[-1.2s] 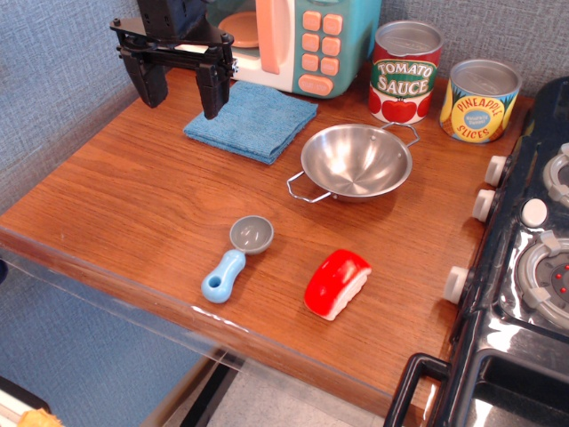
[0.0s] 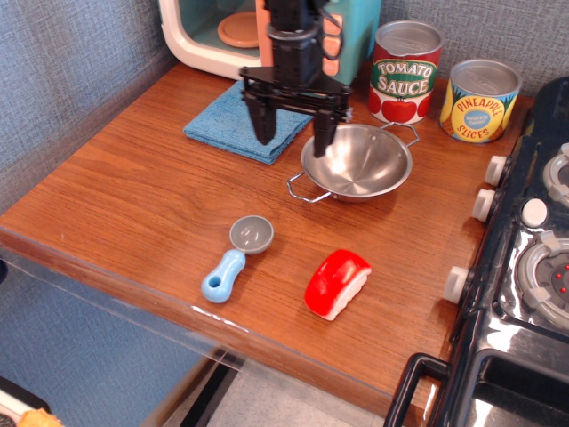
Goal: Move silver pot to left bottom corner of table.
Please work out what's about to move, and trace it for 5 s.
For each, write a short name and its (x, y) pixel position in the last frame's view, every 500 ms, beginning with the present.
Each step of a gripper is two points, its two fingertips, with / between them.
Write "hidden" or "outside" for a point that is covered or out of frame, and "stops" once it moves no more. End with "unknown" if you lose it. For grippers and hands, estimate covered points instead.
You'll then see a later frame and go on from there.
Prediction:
silver two-handled pot: (356, 163) (359, 155) (363, 147) (366, 139) (259, 119) (104, 126) (74, 147) (91, 166) (95, 170) stops
black robot gripper: (265, 142)/(319, 156) (280, 139)/(321, 149) (294, 135)/(322, 142) (309, 132)/(324, 135) (201, 120)/(214, 124) (44, 133)/(57, 135) (18, 152)/(31, 155) (36, 166)/(49, 170) (38, 168)/(61, 173) (29, 162)/(76, 168) (19, 132)/(78, 141)

